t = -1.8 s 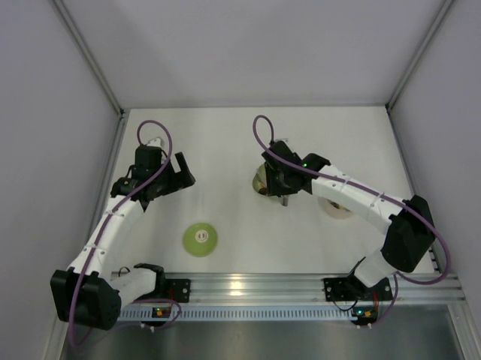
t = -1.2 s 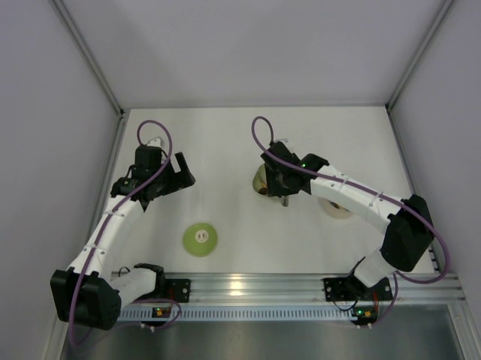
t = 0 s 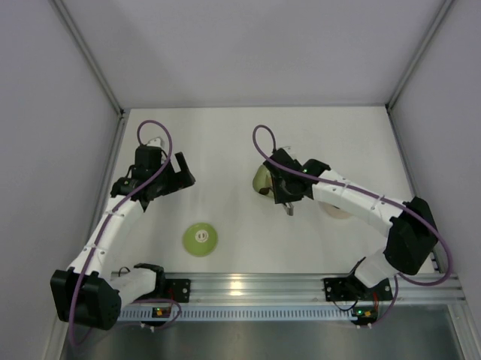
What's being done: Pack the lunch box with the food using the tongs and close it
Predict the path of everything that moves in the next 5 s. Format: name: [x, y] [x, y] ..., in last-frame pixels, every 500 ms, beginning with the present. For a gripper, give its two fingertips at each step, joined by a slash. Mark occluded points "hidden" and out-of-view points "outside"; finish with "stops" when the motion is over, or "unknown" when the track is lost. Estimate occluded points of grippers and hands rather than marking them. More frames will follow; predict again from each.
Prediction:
metal tongs: [279, 195] [286, 189] [316, 193] [342, 210] [341, 212] [334, 202] [300, 192] [277, 192] [275, 195] [278, 198] [281, 195]
orange food piece: [271, 182] hidden [310, 175] [340, 189] hidden hidden hidden hidden hidden hidden hidden
dark brown food piece: [264, 191] [264, 191] [264, 191] [264, 191] [264, 191] [264, 191] [264, 191] [264, 191] [265, 191] [268, 190] [272, 184]
robot's right gripper: [279, 199]/[286, 198] [284, 194]/[292, 193] [319, 200]/[328, 200] [341, 216]/[351, 219] [341, 217]/[353, 220] [336, 209]/[348, 211] [295, 197]/[306, 197] [276, 199]/[285, 197] [272, 201]/[282, 199] [276, 205]/[286, 203] [280, 203]/[287, 202]

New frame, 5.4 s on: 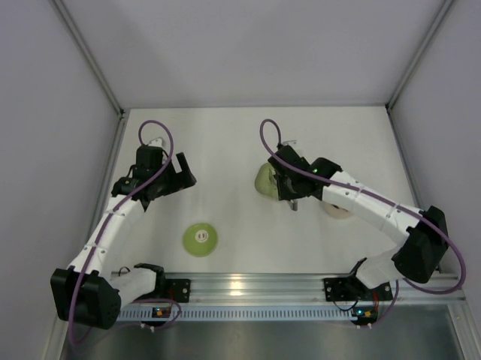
metal tongs: [283, 187] [298, 185] [337, 207] [342, 212] [342, 214] [339, 203] [332, 175] [325, 141] [322, 142] stops
dark brown food piece: [275, 177] [291, 170] [334, 187] [337, 194] [333, 198] hidden [334, 202] stops
robot's right gripper: [283, 194]/[290, 193] [298, 191]/[305, 191] [337, 213]/[344, 215] [342, 217]/[351, 220] [342, 217]/[353, 221] [341, 211]/[353, 215] [329, 184]/[340, 187] [321, 148]/[333, 153] [317, 149]/[328, 154] stops

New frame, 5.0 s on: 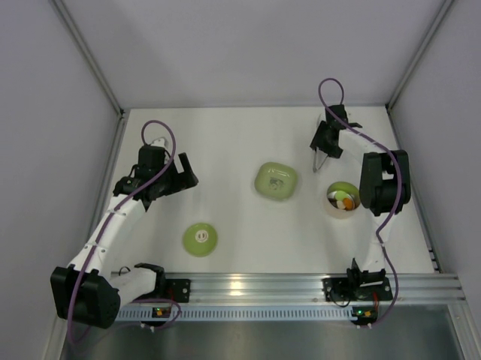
round green lid: [200, 239] [200, 239] [200, 239] [200, 239] [200, 239] [199, 240] [198, 241] [208, 233] [225, 221] [277, 204] [332, 200]
robot's left gripper: [172, 188]/[197, 180] [172, 188]/[197, 180] [169, 189]/[194, 180] [153, 190]/[177, 178] [146, 193]/[169, 178] [148, 193]/[171, 178] [149, 193]/[172, 178] [151, 193]/[174, 178] [155, 194]/[178, 180] stops
robot's right gripper: [315, 150]/[329, 156] [314, 147]/[330, 153] [246, 180]/[261, 179] [221, 219]/[233, 216] [209, 232]/[219, 229] [208, 234]/[216, 232] [209, 233]/[212, 233] [222, 228]/[223, 228] [241, 215]/[242, 215] [305, 194]/[305, 194] [355, 204]/[355, 204]

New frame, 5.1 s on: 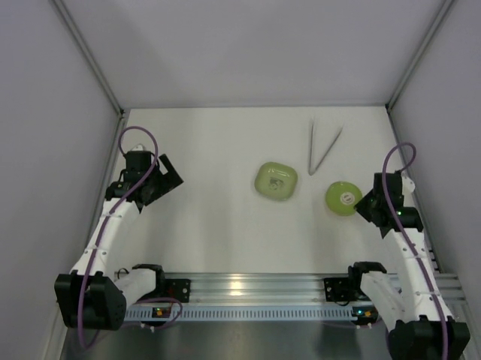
robot's right gripper: [360, 207]/[360, 207] [360, 209]/[360, 210] [365, 207]/[366, 207] [368, 203]/[368, 203] [359, 194]/[359, 194] [327, 220]/[327, 220] [330, 224]/[331, 225] [334, 219]/[334, 219] [337, 216]/[337, 216] [334, 215]/[334, 215] [331, 216]/[332, 216]

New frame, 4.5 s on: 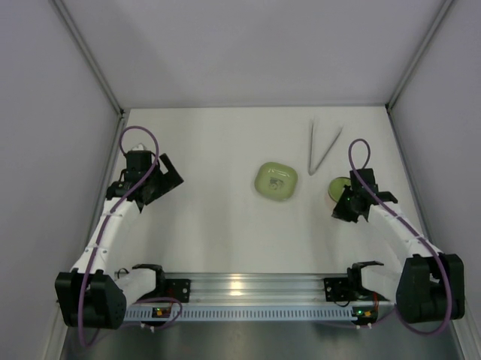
robot's left gripper: [159, 194]/[181, 179] [159, 194]/[181, 179] [160, 194]/[182, 180] [161, 194]/[183, 180] [161, 194]/[183, 180] [161, 194]/[183, 180] [166, 194]/[187, 181] [173, 194]/[195, 183] [206, 185]/[230, 181] [256, 182]/[279, 183] [297, 187]/[319, 191]
robot's right gripper: [334, 215]/[334, 215] [331, 216]/[332, 216] [335, 192]/[338, 193] [338, 200]/[340, 201] [338, 199]/[340, 200] [346, 189]/[348, 190] [358, 188]/[360, 189] [363, 190]/[365, 191] [364, 190]/[365, 191] [365, 187]/[367, 189] [369, 185]/[371, 186]

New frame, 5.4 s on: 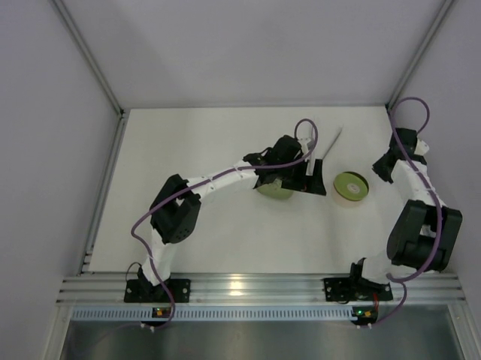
round green lid: [350, 187] [344, 193] [335, 202] [332, 207] [329, 211] stops
round lunch box: [350, 190] [344, 196] [335, 204] [332, 209] [329, 213] [328, 214] stops
robot's left gripper: [304, 190]/[325, 193] [304, 194]/[325, 198] [300, 205]/[320, 209] [289, 215]/[309, 220] [295, 215]/[315, 221] [295, 215]/[316, 221] [290, 218]/[312, 224] [289, 217]/[310, 224] [288, 213]/[310, 220] [295, 202]/[317, 210] [302, 203]/[321, 210]
robot's right gripper: [379, 174]/[380, 175] [366, 175]/[367, 176] [348, 191]/[350, 192] [339, 190]/[341, 191] [339, 197]/[340, 198] stops

